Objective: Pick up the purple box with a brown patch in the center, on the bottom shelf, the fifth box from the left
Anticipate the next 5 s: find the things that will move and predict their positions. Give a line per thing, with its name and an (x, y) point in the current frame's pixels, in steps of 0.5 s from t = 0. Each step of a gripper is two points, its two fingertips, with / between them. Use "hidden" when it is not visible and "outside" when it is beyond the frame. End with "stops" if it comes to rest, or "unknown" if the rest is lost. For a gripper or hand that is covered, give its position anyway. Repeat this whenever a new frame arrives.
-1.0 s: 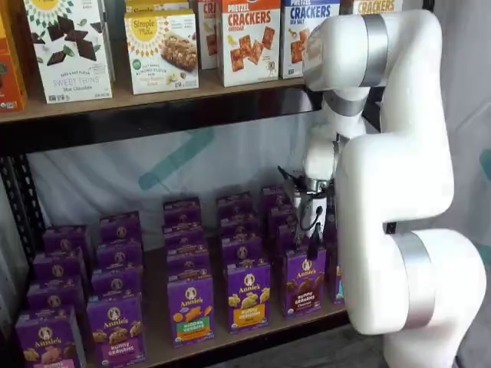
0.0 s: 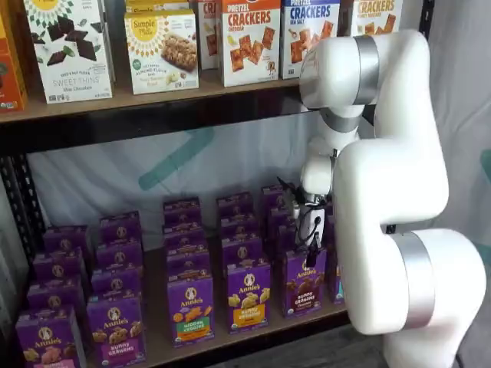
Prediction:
purple chocolate Bunny Grahams box: (304, 282) (304, 282) (304, 282) (304, 282) (304, 282) (305, 283) (305, 283) (305, 283) (307, 284) (312, 291) (315, 297)
robot gripper: (310, 267)/(299, 251) (309, 271)/(299, 255) (308, 276)/(298, 259) (308, 279)/(298, 262) (306, 280)/(299, 265) (305, 279)/(300, 268) (304, 278)/(301, 270) (304, 277)/(301, 270) (306, 278)/(302, 270) (311, 283)/(307, 275) (315, 287)/(311, 278)

